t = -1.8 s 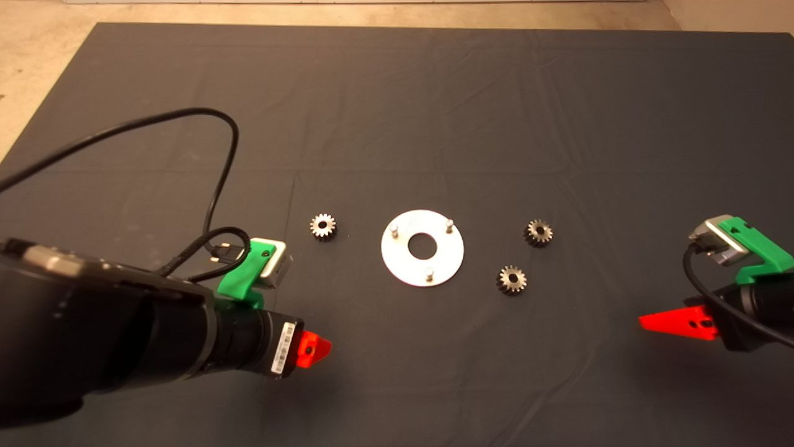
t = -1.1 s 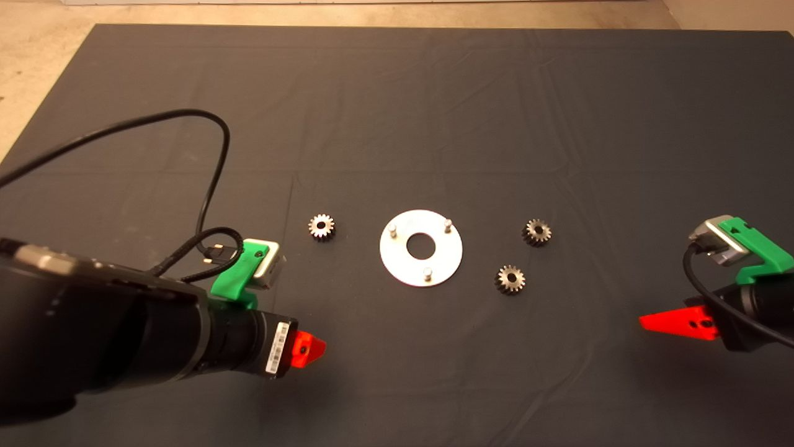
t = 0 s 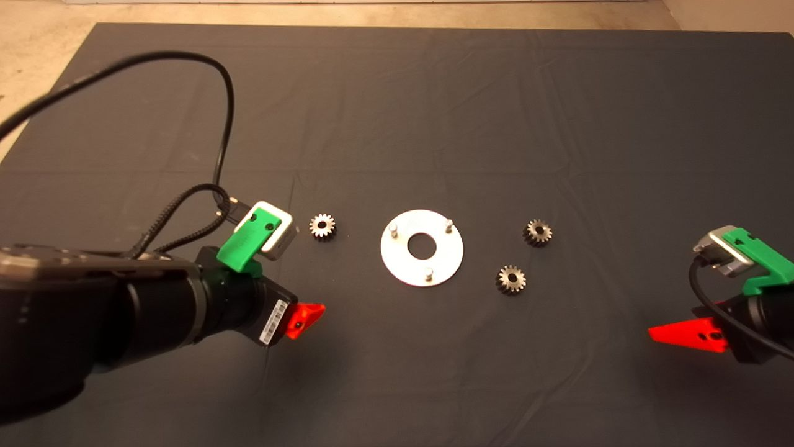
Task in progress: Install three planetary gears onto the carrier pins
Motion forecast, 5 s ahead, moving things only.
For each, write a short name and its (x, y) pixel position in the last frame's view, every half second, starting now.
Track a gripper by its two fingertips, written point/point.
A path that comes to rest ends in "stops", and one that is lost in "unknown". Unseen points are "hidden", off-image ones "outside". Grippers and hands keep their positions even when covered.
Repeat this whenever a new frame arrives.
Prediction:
robot's left gripper: (256, 270)/(316, 304) (266, 272)/(322, 305) (271, 264)/(324, 297) (283, 249)/(332, 282) (288, 238)/(336, 269) (285, 232)/(331, 261) (291, 226)/(336, 253) (302, 220)/(346, 246) (303, 220)/(344, 242) (308, 220)/(344, 240) (312, 222)/(342, 238)
robot's right gripper: (656, 331)/(694, 314) (655, 331)/(692, 313) (662, 332)/(699, 313) (674, 334)/(712, 314) (668, 333)/(704, 313) (662, 342)/(696, 321) (662, 347)/(695, 327) (663, 348)/(696, 326) (670, 348)/(704, 327) stops

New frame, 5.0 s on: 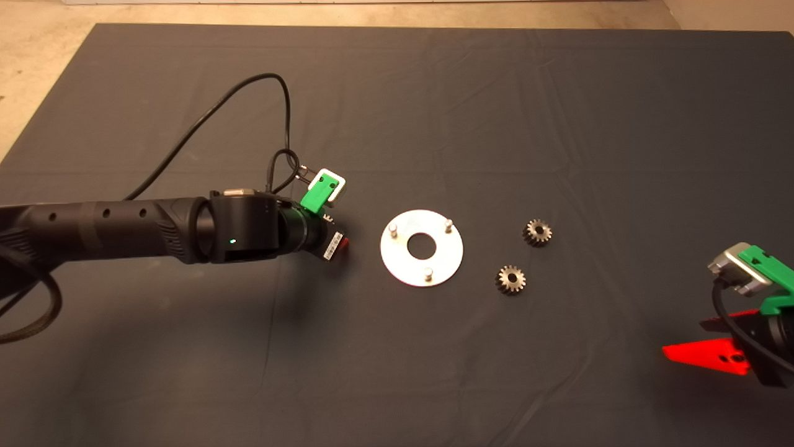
small steel gear: (323, 227) (323, 227) (323, 227) (323, 226) (324, 226) (333, 229) (354, 220) (385, 224) (386, 214) (390, 225) (394, 230)
robot's left gripper: (312, 222)/(342, 238) (313, 223)/(338, 236) (313, 224)/(332, 234) (315, 224)/(331, 233) (316, 225)/(331, 233) (325, 231)/(337, 238) (347, 222)/(358, 229) (383, 225)/(394, 234) (382, 213)/(392, 221) (386, 226)/(396, 233) (388, 232)/(398, 240)
robot's right gripper: (670, 349)/(704, 327) (676, 349)/(710, 327) (677, 348)/(710, 327) (678, 348)/(711, 326) (681, 348)/(714, 327) (683, 348)/(716, 327) (687, 349)/(720, 327) (708, 351)/(744, 331) stops

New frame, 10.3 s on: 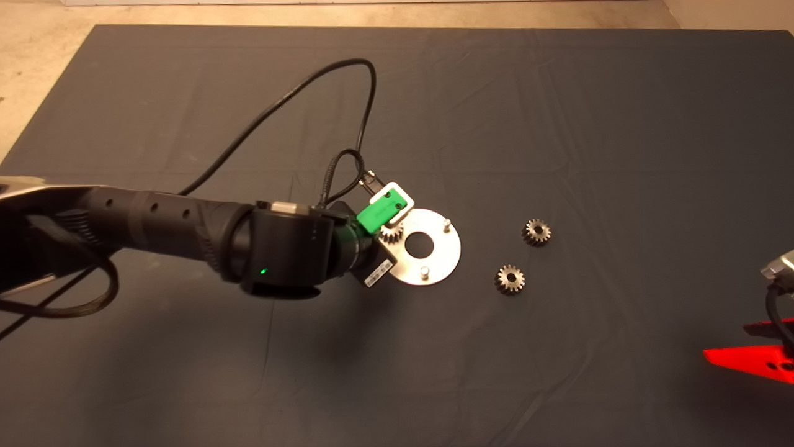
robot's left gripper: (361, 231)/(385, 254) (317, 272)/(349, 297) (307, 301)/(345, 328) (305, 303)/(349, 333) (307, 305)/(352, 337) stops
robot's right gripper: (712, 352)/(748, 331) (654, 347)/(680, 318) (576, 332)/(599, 299) (578, 318)/(605, 284) (546, 305)/(574, 272) (519, 318)/(546, 286) (524, 315)/(553, 283) (516, 300)/(545, 271) (515, 300)/(545, 271) (508, 299)/(536, 273) (502, 294)/(526, 273)

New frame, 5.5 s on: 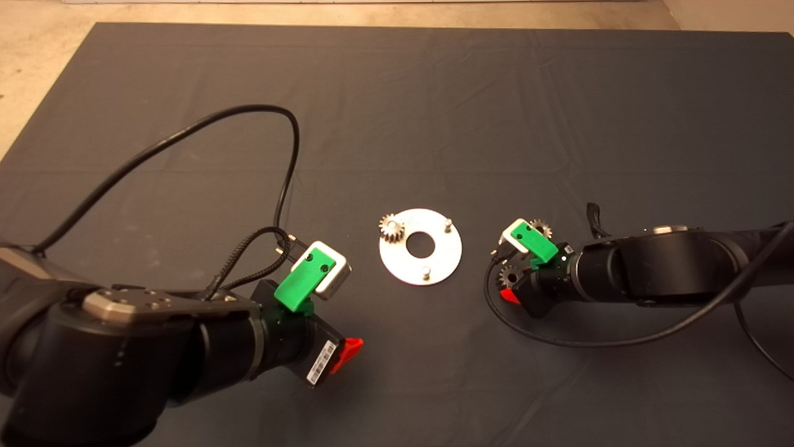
small steel gear: (511, 279) (511, 279) (511, 278) (511, 279) (492, 281) (455, 267) (440, 260) (437, 259) (435, 257) (433, 263) (433, 269)
robot's right gripper: (505, 291)/(524, 275) (506, 288)/(521, 275) (507, 287)/(521, 274) (507, 288)/(520, 276) (492, 297)/(505, 283) (452, 278)/(466, 264) (418, 250)/(432, 237) (424, 251)/(438, 239) (434, 267)/(446, 253) (435, 281)/(446, 265) (432, 292)/(443, 277)

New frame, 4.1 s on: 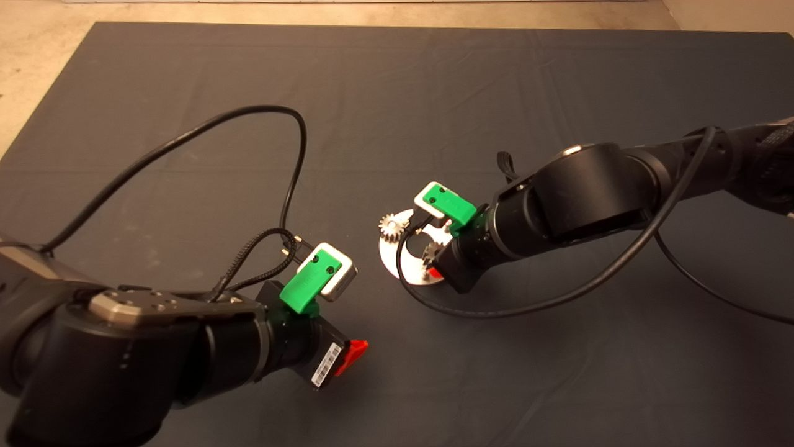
small steel gear: (434, 257) (433, 264) (432, 270) (432, 275) (431, 269) (427, 262) stops
robot's right gripper: (434, 270)/(446, 255) (434, 283)/(446, 267) (432, 292)/(443, 277) (429, 286)/(441, 270) (429, 280)/(441, 265) (423, 275)/(435, 260) stops

